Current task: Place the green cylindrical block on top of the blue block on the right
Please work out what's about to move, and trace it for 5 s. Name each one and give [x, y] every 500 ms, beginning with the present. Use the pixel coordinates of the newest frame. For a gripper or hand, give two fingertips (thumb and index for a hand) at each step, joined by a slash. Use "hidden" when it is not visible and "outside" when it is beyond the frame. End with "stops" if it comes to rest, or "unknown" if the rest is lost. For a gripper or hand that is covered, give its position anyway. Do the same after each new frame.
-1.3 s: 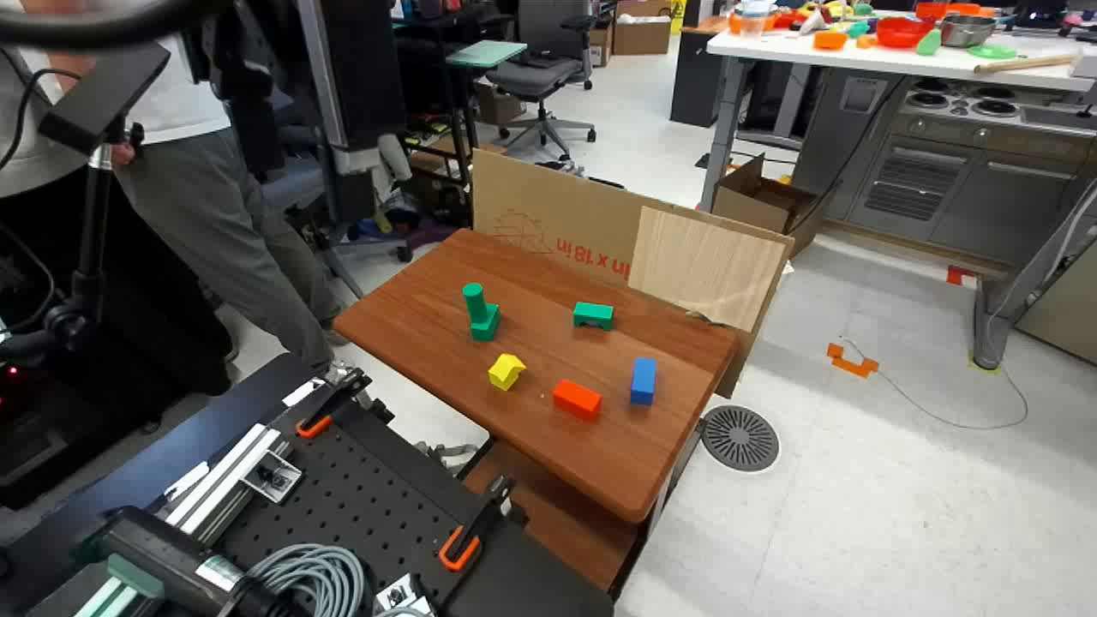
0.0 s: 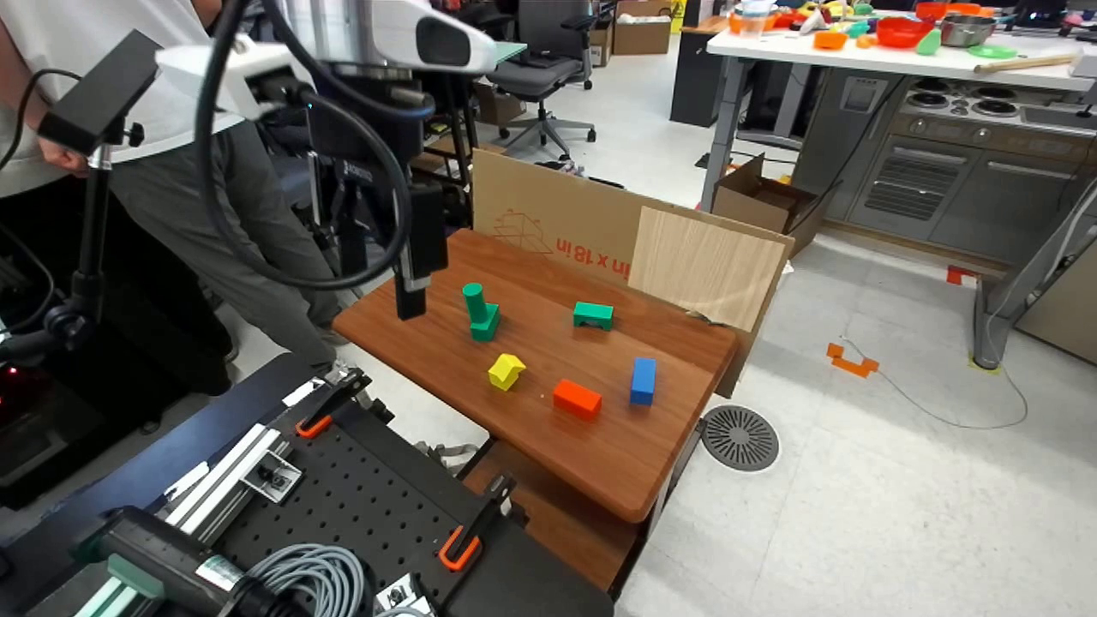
green cylindrical block: [475, 303] [475, 303] [475, 303] [475, 303] [475, 303] [475, 303] [475, 301] [486, 292] [550, 279] [596, 317] [617, 334]
human hand on the left: [91, 161]/[82, 175] [94, 168]/[86, 182] [97, 174]/[89, 189] [96, 177]/[89, 194] [94, 178]/[87, 199] stops
gripper: [412, 313]/[360, 277] [452, 336]/[405, 308] [469, 341]/[428, 316] [481, 326]/[442, 304] [485, 313]/[447, 294] [491, 304]/[454, 286] [485, 302]/[462, 292] [497, 289]/[484, 283] [566, 277]/[554, 269] [609, 321]/[598, 309] [629, 343]/[621, 330]

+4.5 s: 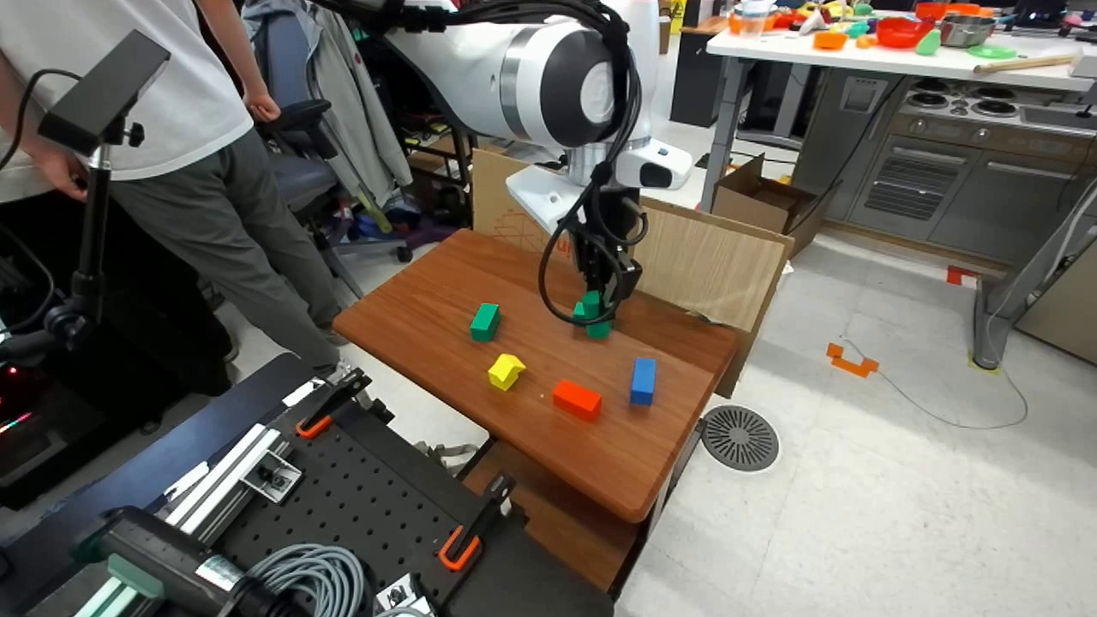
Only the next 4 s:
green cylindrical block: [595, 315] [616, 333] [634, 346] [647, 354] stops
gripper: [607, 318]/[596, 307] [628, 342]/[620, 329] [643, 353]/[636, 339] [657, 360]/[650, 346] [661, 365]/[654, 351] [659, 381]/[644, 349] [656, 359]/[636, 322] [601, 323]/[576, 292] [509, 303]/[477, 276]

